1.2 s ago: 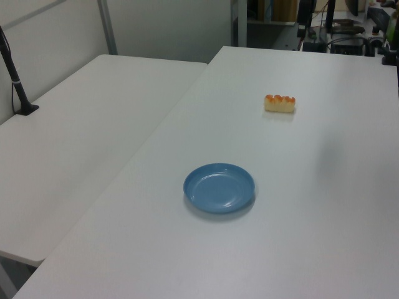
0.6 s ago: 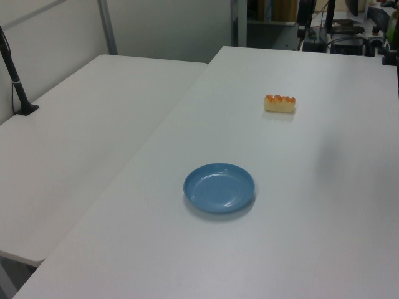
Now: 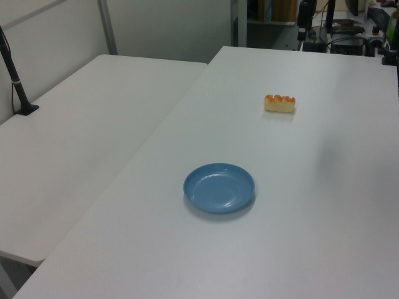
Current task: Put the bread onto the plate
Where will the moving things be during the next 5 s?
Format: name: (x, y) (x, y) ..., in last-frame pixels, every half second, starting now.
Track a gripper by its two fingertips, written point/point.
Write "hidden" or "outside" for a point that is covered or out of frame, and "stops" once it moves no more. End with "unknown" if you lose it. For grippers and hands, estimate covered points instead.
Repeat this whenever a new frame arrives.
bread loaf with orange top: (280, 103) (280, 103) (280, 103) (280, 103) (280, 103) (280, 103) (280, 103) (279, 99) (273, 84) (252, 86) (235, 128)
gripper: (307, 30)/(302, 40) (307, 30)/(302, 40) (310, 27)/(304, 37) (317, 26)/(315, 38) (296, 62)/(293, 74) (289, 80)/(285, 92) (286, 93)/(281, 105) (284, 102)/(281, 107) (280, 81)/(278, 84) (257, 88)/(253, 90) (240, 132)/(236, 136)

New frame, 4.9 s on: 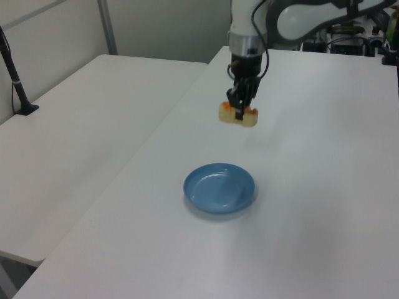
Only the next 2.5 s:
bread loaf with orange top: (238, 115) (228, 157) (219, 178) (216, 181) stops
gripper: (244, 118)/(239, 121) (234, 160)/(230, 164) (225, 179)/(220, 183) (225, 175)/(213, 189) (235, 130)/(218, 145) (281, 46)/(263, 58)

